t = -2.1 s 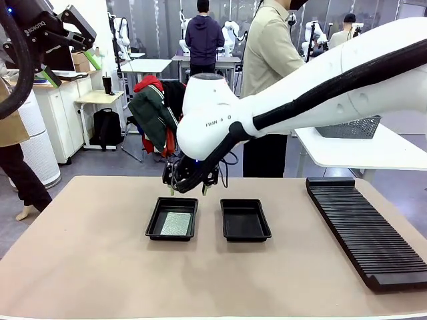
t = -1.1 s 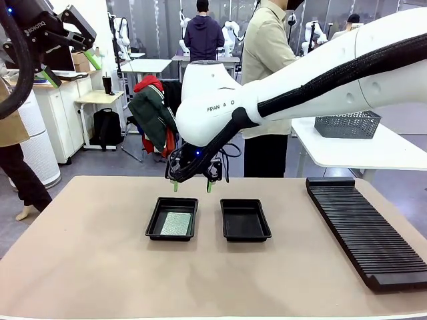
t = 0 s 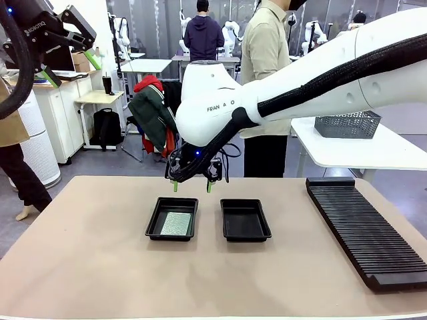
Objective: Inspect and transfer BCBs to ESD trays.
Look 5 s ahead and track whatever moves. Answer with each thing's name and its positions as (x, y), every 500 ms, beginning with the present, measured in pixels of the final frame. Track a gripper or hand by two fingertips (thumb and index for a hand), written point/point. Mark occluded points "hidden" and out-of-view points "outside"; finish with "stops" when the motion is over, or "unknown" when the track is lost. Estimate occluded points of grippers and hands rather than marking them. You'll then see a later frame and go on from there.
robot's left gripper: (99, 68)/(62, 84) (99, 68)/(62, 84) (104, 77)/(69, 92) (121, 110)/(88, 124) (136, 150)/(104, 161) (150, 175)/(118, 180) (156, 185)/(127, 185) (162, 195)/(135, 194) (161, 207)/(135, 204) (159, 215)/(134, 211) (162, 217)/(137, 213)
robot's right gripper: (207, 191)/(176, 189) (207, 191)/(176, 189) (211, 182)/(181, 175) (227, 175)/(199, 163) (238, 172)/(213, 156) (241, 171)/(217, 155) stops

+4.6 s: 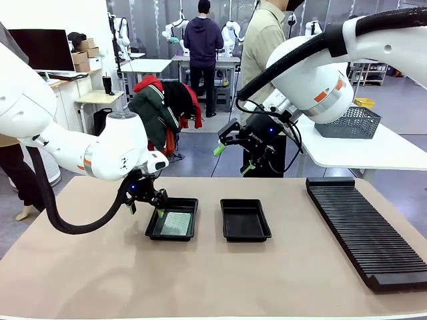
green circuit board: hidden hidden hidden hidden hidden hidden (364, 170) (363, 196) (361, 213) stops
hand on the left: outside outside outside outside outside outside (234, 155)/(230, 158) (230, 155)/(227, 157) (226, 153)/(223, 156) (221, 153)/(218, 156) (213, 162)/(210, 166)
hand on the right: outside outside outside outside outside outside (364, 160)/(369, 165) (363, 187)/(367, 193) (363, 204)/(366, 211) (365, 203)/(372, 210) (308, 155)/(312, 159)
robot's left gripper: (160, 216)/(135, 211) (162, 218)/(137, 214) (163, 218)/(138, 214) (161, 217)/(137, 214) (160, 217)/(140, 215) (159, 219)/(142, 217) (158, 219)/(145, 218) (156, 219)/(148, 218) (154, 218)/(151, 218) stops

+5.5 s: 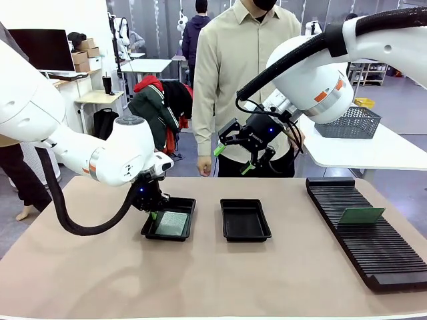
black plastic tray: (169, 219) (165, 214) (160, 209) (136, 206) (115, 211) (95, 216) (78, 220) stops
green circuit board: (171, 223) (169, 219) (165, 213) (141, 211) (121, 216) (100, 221) (84, 226) stops
hand on the left: (209, 173)/(206, 177) (219, 174)/(214, 177) (239, 175)/(236, 179) outside outside outside outside outside (358, 100)/(361, 103) outside outside
robot's left gripper: (154, 216)/(153, 216) (150, 211)/(150, 211) (147, 207)/(146, 208) (123, 204)/(122, 205) (80, 207)/(79, 207) (64, 213)/(64, 214) (66, 220)/(66, 220) (67, 221)/(66, 222) (67, 221)/(66, 221) (71, 219)/(61, 222) (71, 213)/(51, 217)

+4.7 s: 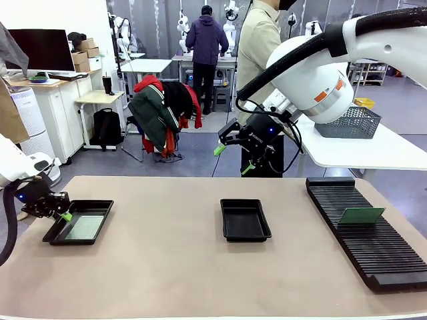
robot's left gripper: (72, 217)/(58, 220) (70, 211)/(45, 214) (65, 204)/(37, 203) (65, 202)/(35, 198) stops
robot's right gripper: (240, 172)/(216, 155) (240, 172)/(216, 155) (240, 172)/(216, 155) (240, 172)/(216, 155) (240, 172)/(216, 155) (240, 172)/(216, 155) (240, 172)/(216, 155) (240, 172)/(216, 155) (249, 171)/(225, 156) (328, 158)/(311, 155) (388, 145)/(393, 156)

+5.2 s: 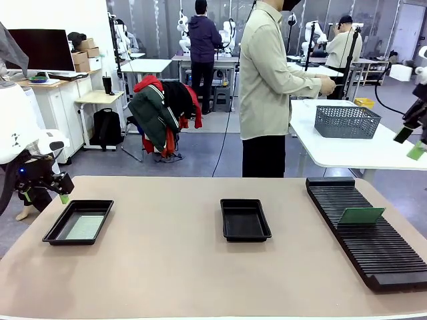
hand on the left: (332, 81)/(335, 85) (332, 83)/(336, 89) (332, 85)/(338, 93) (332, 85)/(337, 91) (332, 85)/(336, 87) (330, 86)/(333, 87) (324, 85)/(327, 88) (312, 92)/(314, 98) (275, 136)/(273, 142) (264, 153)/(261, 159) (271, 149)/(267, 156)
hand on the right: (324, 75)/(330, 79) (323, 74)/(328, 79) (322, 74)/(327, 79) (318, 76)/(322, 82) (313, 79)/(317, 85) (316, 78)/(321, 83) (322, 78)/(327, 82) (330, 85)/(335, 90) outside (328, 104)/(334, 106) outside
robot's right gripper: (400, 142)/(414, 158) (420, 143)/outside (425, 147)/outside (425, 147)/outside (417, 150)/outside (396, 165)/(419, 188) (381, 182)/(400, 204) (368, 190)/(384, 212) (363, 197)/(376, 219) (362, 202)/(375, 223) (363, 203)/(377, 225)

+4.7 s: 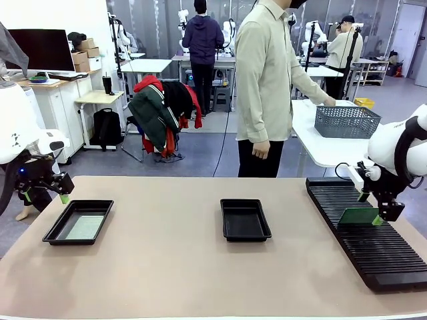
green circuit board: (361, 215) (361, 215) (361, 215) (361, 215) (361, 215) (361, 215) (360, 215) (360, 215) (360, 215) (382, 178) (404, 141)
hand on the left: (268, 153)/(265, 159) (272, 147)/(269, 154) (272, 148)/(268, 155) (276, 153)/(272, 160) (281, 159)/(276, 165) (285, 163)/(279, 169) (282, 167)/(276, 173) (285, 165)/(280, 171) (280, 167)/(274, 173) (281, 166)/(275, 172) (283, 165)/(277, 171)
robot's right gripper: (362, 202)/(375, 224) (363, 203)/(377, 224) (363, 204)/(375, 224) (365, 208)/(374, 222) (366, 210)/(371, 218) (367, 213)/(369, 216) (368, 215)/(368, 215) (368, 215)/(368, 215) (368, 215)/(368, 215) (382, 187)/(382, 188) (418, 133)/(419, 133)

